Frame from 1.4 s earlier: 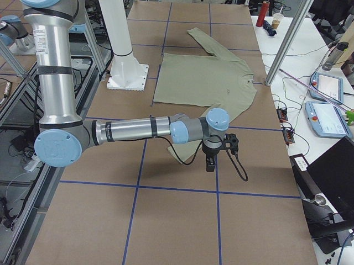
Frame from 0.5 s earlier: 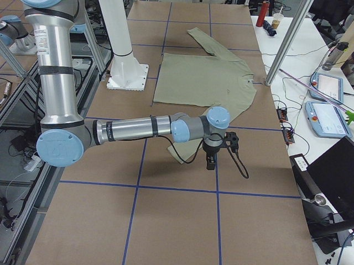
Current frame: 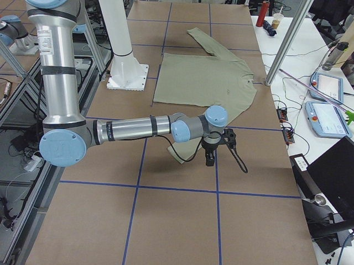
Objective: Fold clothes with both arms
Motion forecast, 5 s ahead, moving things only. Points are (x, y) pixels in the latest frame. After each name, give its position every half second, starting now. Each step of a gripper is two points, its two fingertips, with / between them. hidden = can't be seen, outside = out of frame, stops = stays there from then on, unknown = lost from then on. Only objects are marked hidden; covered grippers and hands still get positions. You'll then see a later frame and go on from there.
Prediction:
olive green long-sleeve shirt: (206, 84) (206, 84) (206, 84) (206, 84) (206, 84) (206, 84) (206, 84) (206, 82) (205, 79) (204, 77) (204, 77)
robot's right gripper: (205, 148)/(208, 164) (196, 145)/(197, 161) (187, 147)/(185, 162) (186, 151)/(183, 165) (185, 154)/(182, 165) (184, 160)/(183, 161) (186, 145)/(186, 146) (208, 98)/(208, 98) (217, 54)/(217, 54) (209, 42)/(209, 42) (210, 40)/(210, 42)

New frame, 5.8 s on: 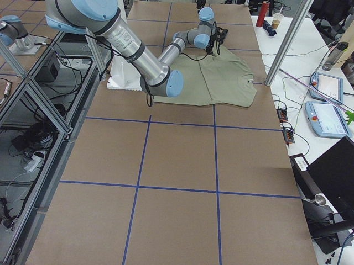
robot's left gripper: (202, 11)/(199, 14) (200, 20)/(198, 23) (198, 24)/(196, 27) (197, 27)/(195, 29) (196, 28)/(195, 30) (196, 29)/(195, 30) (195, 29)/(195, 29) (204, 32)/(204, 32) (210, 50)/(210, 50) (204, 80)/(204, 80) (204, 88)/(204, 88)
robot's right gripper: (217, 42)/(212, 53) (219, 65)/(213, 77) (218, 80)/(213, 93) (218, 82)/(212, 94) (218, 82)/(213, 95) (219, 82)/(213, 95) (219, 83)/(213, 95) (218, 98)/(212, 111) (216, 115)/(212, 129) (215, 119)/(210, 134) (215, 119)/(210, 134)

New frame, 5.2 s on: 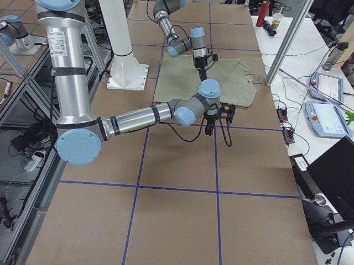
robot's left gripper: (204, 87)/(205, 88) (203, 72)/(204, 73) (197, 54)/(198, 54) (195, 47)/(197, 48) (195, 47)/(196, 47) (195, 47)/(196, 47) (195, 47)/(196, 47) (195, 47)/(196, 47) (195, 46)/(196, 46) (184, 41)/(186, 42) (169, 47)/(172, 49)
robot's right gripper: (215, 118)/(211, 133) (209, 100)/(203, 113) (184, 82)/(177, 93) (165, 85)/(157, 94) (161, 93)/(153, 100) (160, 96)/(153, 103) (158, 97)/(152, 103) (157, 98)/(152, 103) (154, 99)/(154, 99) (154, 95)/(154, 96) (154, 95)/(154, 95)

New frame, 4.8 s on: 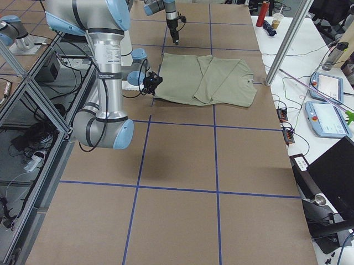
olive green long-sleeve shirt: (204, 81) (204, 81) (204, 81) (204, 81) (204, 81) (204, 80) (204, 80) (204, 81) (205, 82) (207, 82) (212, 83)
robot's left gripper: (175, 44)/(177, 46) (163, 50)/(166, 54) (161, 53)/(163, 56) (162, 53)/(164, 56) (163, 53)/(165, 56) (165, 54)/(165, 54) (164, 50)/(164, 50) (157, 48)/(157, 48) (158, 46)/(158, 46) (185, 45)/(185, 45) (209, 45)/(209, 45)
robot's right gripper: (154, 95)/(154, 95) (154, 95)/(154, 95) (155, 95)/(155, 95) (155, 95)/(155, 96) (155, 96)/(155, 96) (156, 96)/(156, 96) (156, 96)/(156, 96) (149, 96)/(149, 97) (154, 94)/(153, 94) (186, 92)/(186, 92) (221, 98)/(221, 98)

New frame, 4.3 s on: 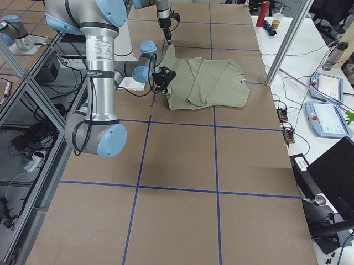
olive green long-sleeve shirt: (205, 82) (210, 82) (215, 83) (219, 83) stops
robot's left gripper: (170, 45)/(170, 45) (199, 45)/(199, 45) (216, 47)/(216, 47) (224, 48)/(224, 48) (227, 48)/(227, 48) stops
robot's right gripper: (167, 92)/(167, 93) (207, 95)/(206, 95) (230, 99)/(230, 99) (235, 103)/(235, 103) (236, 104)/(236, 104) (238, 103)/(238, 104) (237, 97)/(234, 103) (213, 96)/(208, 103) (206, 101)/(200, 108) (204, 103)/(198, 109) (200, 104)/(200, 104)

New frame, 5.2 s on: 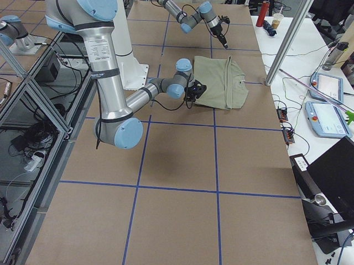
olive green long-sleeve shirt: (220, 83) (203, 87) (187, 91) (181, 92) (177, 93) (177, 93) (177, 93) (177, 93) (178, 92) (182, 91) (184, 90)
robot's left gripper: (225, 47)/(226, 49) (207, 48)/(208, 48) (197, 48)/(198, 48) (191, 51)/(194, 52) (184, 57)/(187, 60) (185, 61)/(188, 64) (187, 63)/(190, 66) (188, 63)/(189, 65) (188, 63)/(189, 64) (196, 60)/(196, 61) (221, 55)/(221, 55)
robot's right gripper: (194, 101)/(194, 102) (171, 95)/(171, 95) (142, 87)/(141, 87) (134, 88)/(130, 91) (172, 85)/(162, 93) (191, 86)/(181, 95) (192, 86)/(183, 95) (193, 85)/(183, 94) (194, 83)/(185, 93) stops

